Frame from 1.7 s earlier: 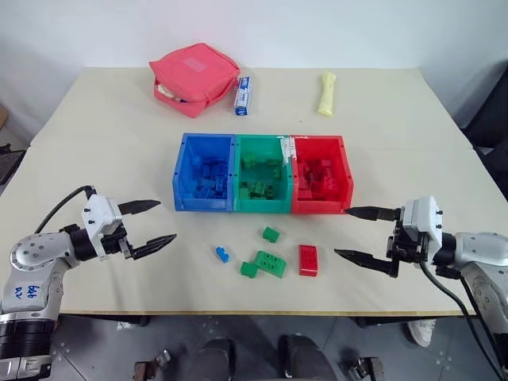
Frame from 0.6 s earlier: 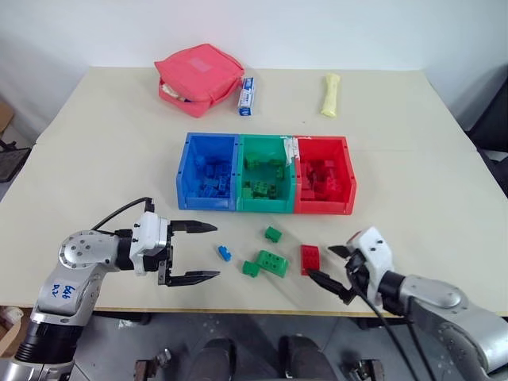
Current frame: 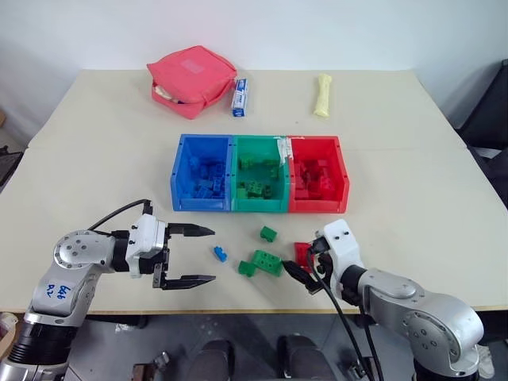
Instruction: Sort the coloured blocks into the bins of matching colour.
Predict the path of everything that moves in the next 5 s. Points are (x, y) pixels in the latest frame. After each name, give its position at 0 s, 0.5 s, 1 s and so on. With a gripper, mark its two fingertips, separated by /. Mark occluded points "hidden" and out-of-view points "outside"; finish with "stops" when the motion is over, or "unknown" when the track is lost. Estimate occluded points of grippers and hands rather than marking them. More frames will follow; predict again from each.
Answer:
large red block: (303, 258) (310, 214) (316, 170) (311, 167) (308, 167) (308, 167) (306, 167) hidden (309, 166) stops
small green block: (268, 234) (269, 235) (269, 235) (270, 234) (268, 233) (268, 234) (266, 220) (261, 162) (262, 167) stops
left gripper: (215, 233)/(216, 278) (202, 218)/(212, 258) (189, 204)/(208, 237) (195, 210)/(207, 247) (205, 225)/(209, 265) (199, 227)/(207, 266) (186, 215)/(200, 251) (157, 189)/(182, 214) (171, 198)/(189, 229) (184, 216)/(192, 254) (190, 229)/(194, 270)
right gripper: (311, 244)/(282, 261) (319, 198)/(293, 212) (327, 152)/(303, 162) (348, 174)/(324, 199) (329, 221)/(315, 253) (276, 224)/(264, 246) (266, 211)/(257, 221) (272, 149)/(258, 164) (317, 192)/(303, 226) (297, 227)/(289, 263) (279, 250)/(274, 280)

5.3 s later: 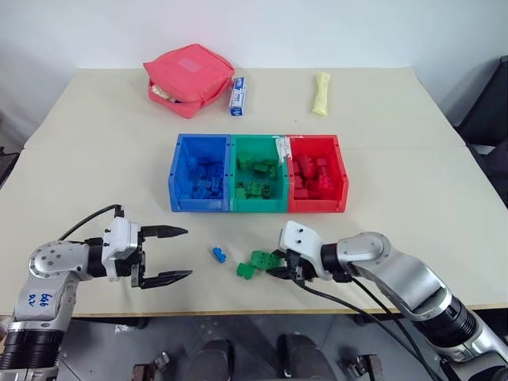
large green block: (265, 261) (261, 172) (259, 173) (256, 174) (255, 175) (257, 175) (254, 174) (257, 171) (260, 171) (264, 173) (265, 173)
small green square block: (245, 271) (244, 271) (245, 271) (244, 271) (243, 269) (245, 266) (259, 183) (250, 183) (252, 185) (256, 186) (258, 186)
small blue block: (218, 255) (217, 255) (219, 255) (218, 254) (217, 255) (218, 254) (216, 255) (217, 254) (220, 253) (224, 252) (215, 225)
left gripper: (188, 231)/(192, 271) (156, 193)/(179, 220) (161, 202)/(182, 231) (185, 233)/(191, 271) (188, 243)/(189, 284) (182, 248)/(184, 289) (161, 205)/(180, 233) (152, 194)/(177, 213) (140, 194)/(160, 224) (211, 226)/(206, 266) (210, 211)/(208, 240)
right gripper: (272, 252)/(266, 271) (276, 171)/(262, 187) (291, 183)/(278, 211) (339, 219)/(334, 257) (314, 240)/(312, 273) (258, 253)/(255, 272) (268, 179)/(258, 189) (271, 147)/(255, 162) (326, 200)/(315, 236) (333, 231)/(331, 275) (336, 217)/(328, 259)

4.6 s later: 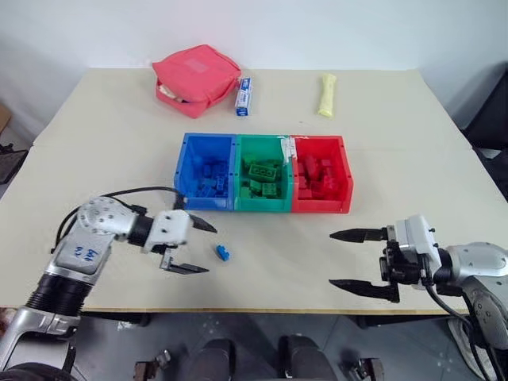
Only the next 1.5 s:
large red block: (311, 167) (315, 167) (319, 168) (321, 168)
small blue block: (222, 252) (214, 218) (205, 184) (201, 144)
left gripper: (217, 232)/(210, 271) (209, 206)/(207, 233) (200, 180)/(204, 195) (194, 148)/(205, 151)
right gripper: (329, 236)/(329, 281) (338, 212)/(327, 253) (346, 189)/(326, 225) (350, 172)/(324, 205)

